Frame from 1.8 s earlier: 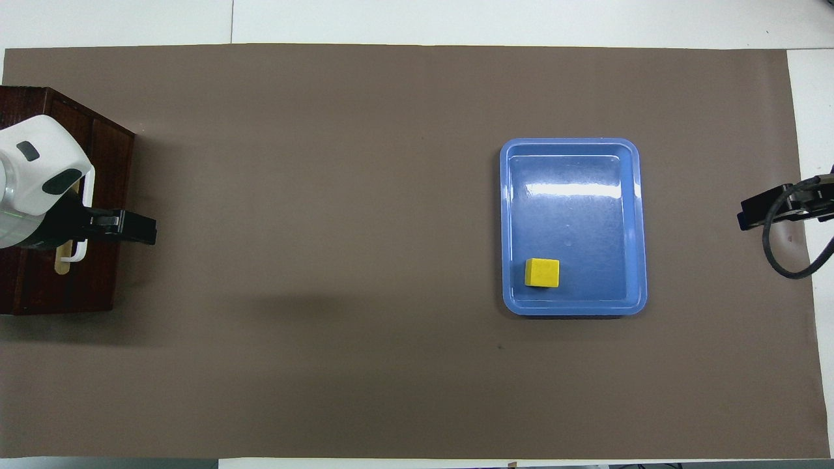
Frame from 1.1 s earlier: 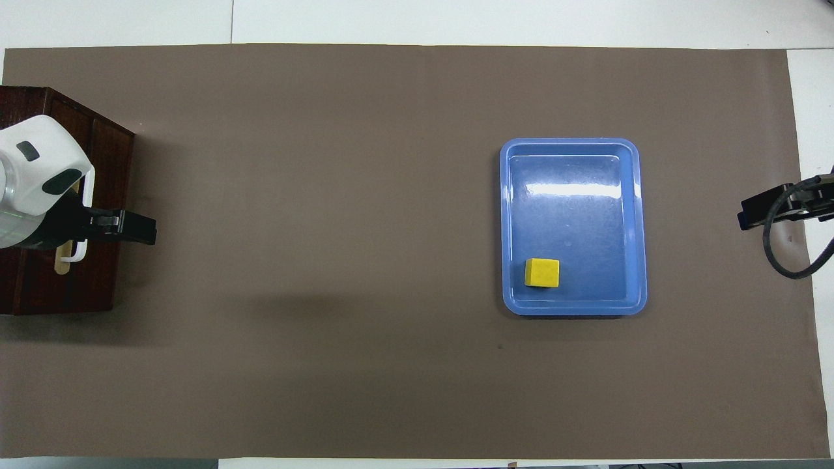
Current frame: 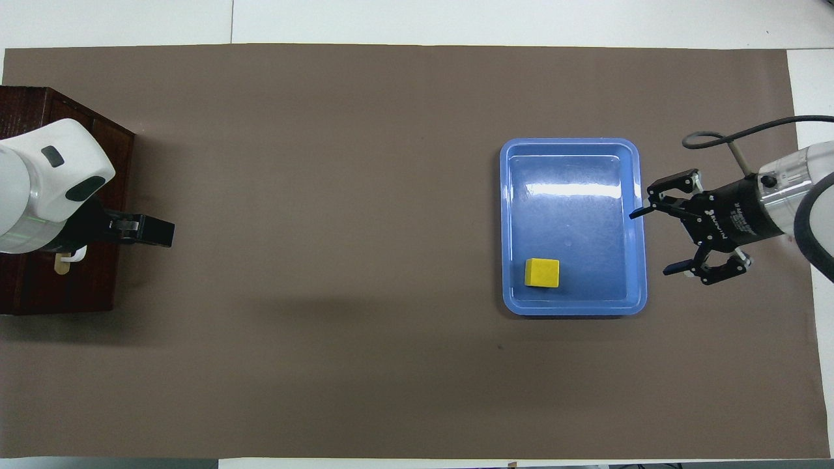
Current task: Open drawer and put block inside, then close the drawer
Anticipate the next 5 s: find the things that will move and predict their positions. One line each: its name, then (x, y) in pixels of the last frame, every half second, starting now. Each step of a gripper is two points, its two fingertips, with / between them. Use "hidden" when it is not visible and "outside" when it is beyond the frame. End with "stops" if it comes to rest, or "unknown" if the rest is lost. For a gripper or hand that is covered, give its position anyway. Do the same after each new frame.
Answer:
yellow block: (542, 272) (542, 272) (542, 272) (542, 272) (542, 272) (542, 272) (542, 272) (542, 272) (543, 264) (536, 236) (510, 212)
wooden drawer with white handle: (68, 210) (68, 210) (68, 210) (68, 210) (68, 210) (68, 210) (72, 210) (80, 210) (87, 210) stops
robot's left gripper: (165, 238)/(99, 233) (141, 215)/(73, 203) (139, 203)/(77, 195) (136, 208)/(75, 200) (140, 214)/(81, 205) (144, 214)/(85, 205) (168, 218)/(111, 206) (188, 222)/(132, 210) (204, 224)/(149, 211) stops
robot's right gripper: (671, 266)/(637, 216) (599, 272)/(590, 220) (570, 282)/(566, 234) (554, 290)/(549, 243) (546, 292)/(541, 245) (546, 296)/(540, 249) (547, 296)/(542, 250) (546, 294)/(541, 252) (543, 280)/(540, 253) (544, 242)/(540, 211) (509, 226)/(504, 191)

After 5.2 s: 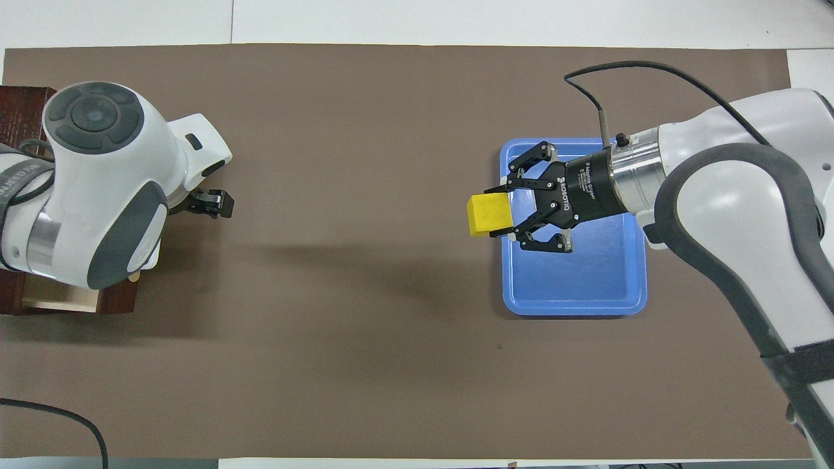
yellow block: (490, 214) (477, 220) (438, 230) (387, 252) (372, 244) (367, 235) stops
robot's left gripper: (212, 213)/(151, 203) (220, 191)/(155, 202) (275, 179)/(230, 227) (288, 167)/(284, 233) (313, 188)/(319, 251) (330, 199)/(337, 262) (349, 210)/(355, 274) (352, 217)/(358, 267) (353, 218)/(357, 260) (354, 217)/(357, 254) (351, 215)/(355, 252)
robot's right gripper: (493, 232)/(487, 196) (476, 241)/(470, 205) (433, 254)/(429, 218) (391, 272)/(387, 235) (374, 263)/(371, 225) (369, 254)/(367, 216) stops

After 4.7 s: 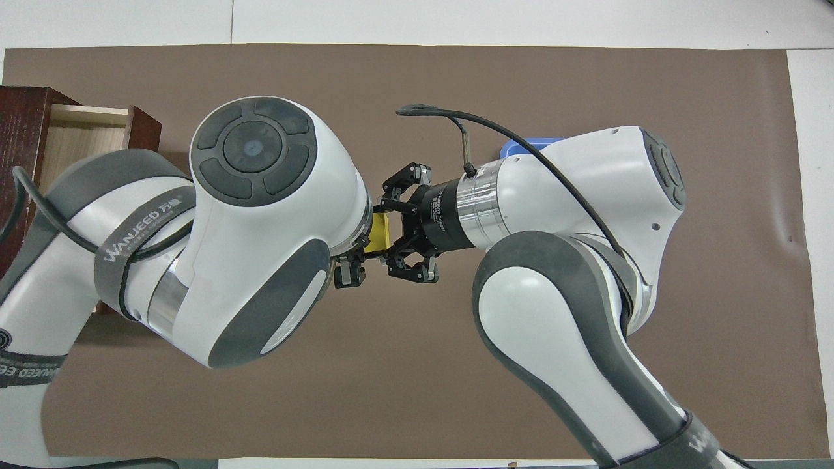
yellow block: (369, 232) (364, 230) (350, 223) (283, 203) (153, 184) (66, 187) (78, 197) (88, 202) (95, 206) stops
robot's left gripper: (353, 216)/(356, 253) (345, 211)/(349, 248) (338, 207)/(343, 244) (279, 187)/(278, 223) (134, 163)/(125, 199) (54, 166)/(46, 201) (71, 182)/(64, 215) (84, 189)/(78, 220) (94, 192)/(88, 222) (95, 194)/(89, 224) (90, 181)/(79, 233)
robot's right gripper: (370, 253)/(368, 215) (373, 257)/(372, 197) (375, 256)/(375, 189) (459, 218)/(459, 154) (589, 233)/(555, 177) (689, 235)/(630, 211) (779, 213)/(708, 223) (807, 221)/(732, 229) (799, 220)/(725, 226) (803, 217)/(729, 222) (808, 221)/(732, 226)

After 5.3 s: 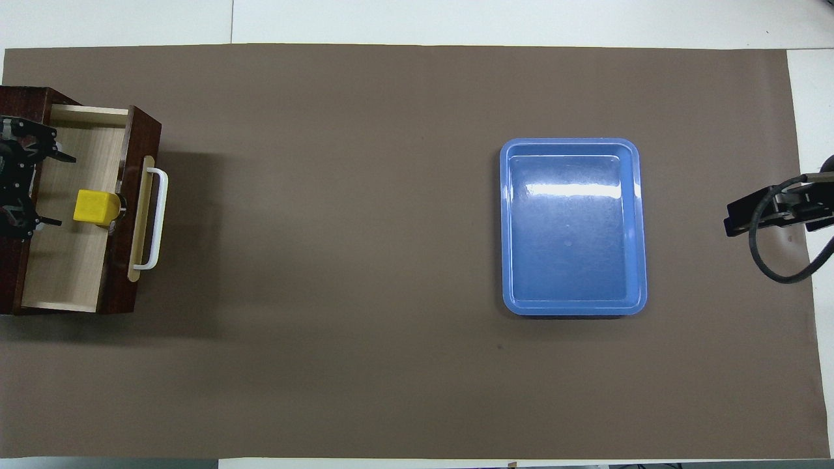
wooden drawer with white handle: (91, 210) (91, 210) (91, 210) (89, 210) (79, 210) (69, 210) stops
robot's left gripper: (64, 163)/(52, 221) (136, 163)/(125, 222) (155, 183)/(144, 236) (135, 178)/(127, 232) (94, 173)/(85, 227) (59, 172)/(50, 227) (56, 163)/(45, 219) (73, 143)/(41, 200) (99, 168)/(40, 200) (127, 188)/(63, 199) (149, 192)/(85, 197)

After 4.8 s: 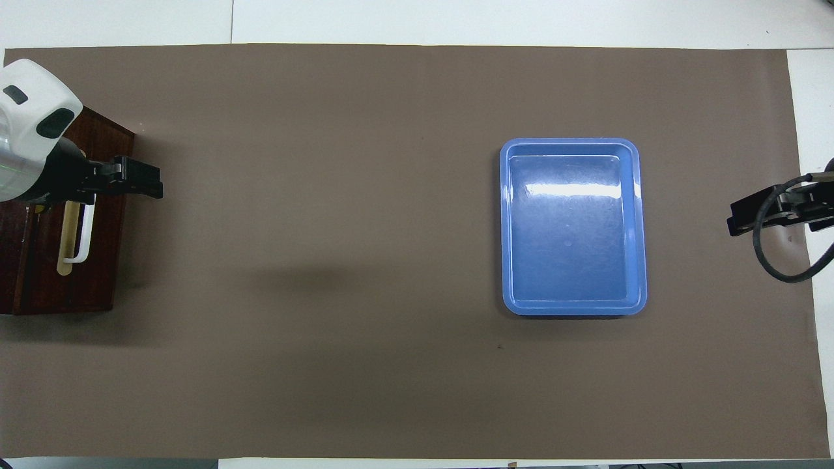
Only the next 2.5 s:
robot's left gripper: (155, 190)/(90, 197) (149, 199)/(84, 200) (154, 210)/(90, 208) (138, 209)/(72, 211) (132, 202)/(65, 211) (132, 202)/(65, 210)

